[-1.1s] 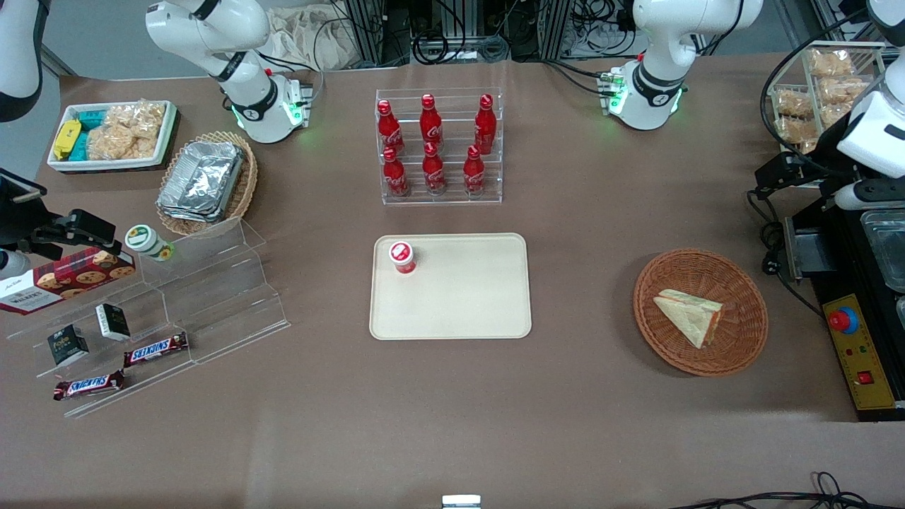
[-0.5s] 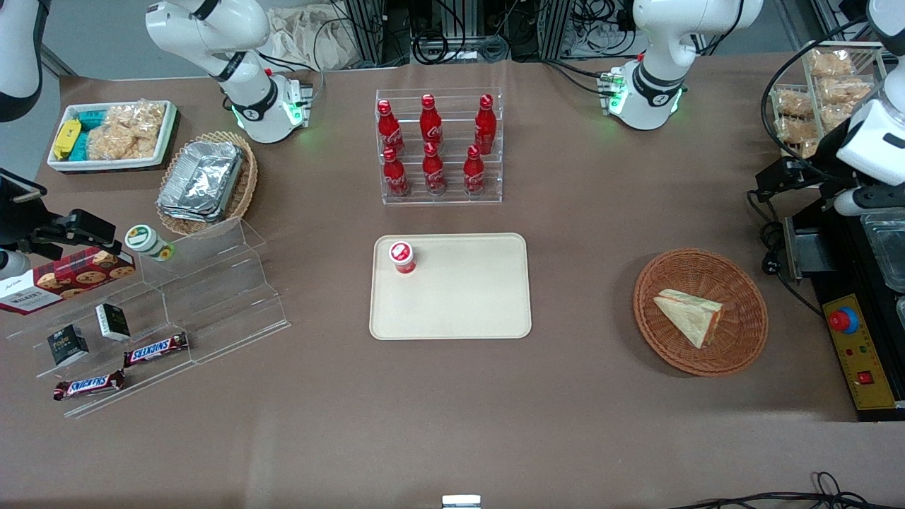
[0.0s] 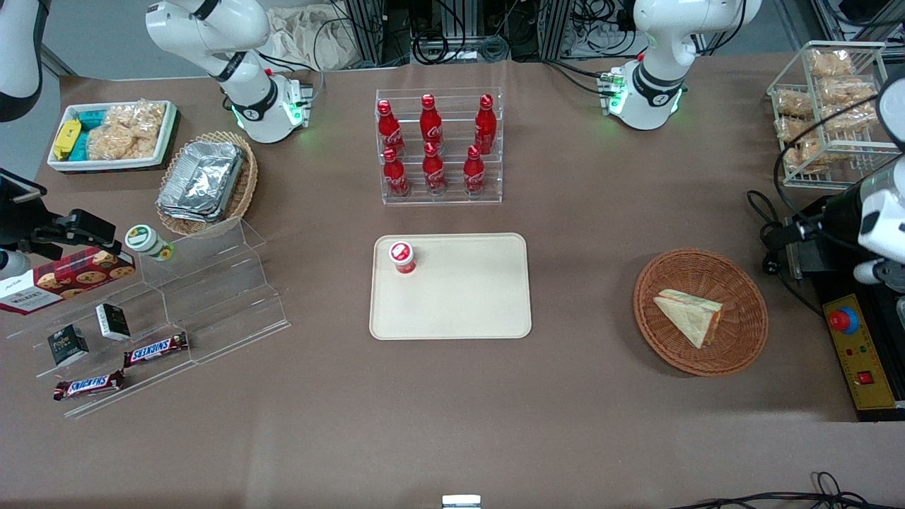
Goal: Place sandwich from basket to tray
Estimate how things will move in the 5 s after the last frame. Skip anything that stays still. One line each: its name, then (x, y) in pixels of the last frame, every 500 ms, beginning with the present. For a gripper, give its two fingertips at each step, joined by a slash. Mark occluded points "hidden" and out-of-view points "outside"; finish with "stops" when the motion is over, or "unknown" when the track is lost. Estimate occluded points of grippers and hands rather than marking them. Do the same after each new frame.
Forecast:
wrapped triangular sandwich: (690, 315) (690, 315) (690, 315) (690, 316) (696, 319) (720, 307) (722, 254) (679, 213) hidden hidden hidden
gripper: (772, 251)/(817, 238) (747, 311)/(776, 290) (719, 329)/(744, 307) (701, 333)/(725, 312) (711, 336)/(719, 329) (748, 319)/(755, 316) (739, 264)/(748, 262) (651, 206)/(661, 203) (547, 227)/(557, 224) (510, 281)/(517, 278) (498, 298)/(505, 296)

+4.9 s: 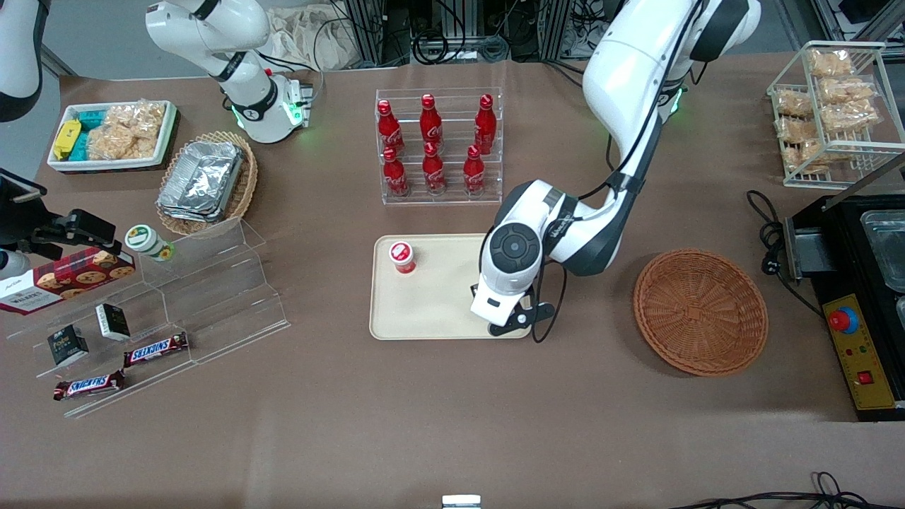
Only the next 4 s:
gripper: (499, 296)/(507, 294) (495, 302)/(504, 299) (479, 311)/(512, 294) (525, 288)/(566, 262) (624, 304)/(662, 270) (738, 294)/(783, 267) (803, 248)/(858, 234) (802, 221)/(857, 210) (794, 214)/(849, 203)

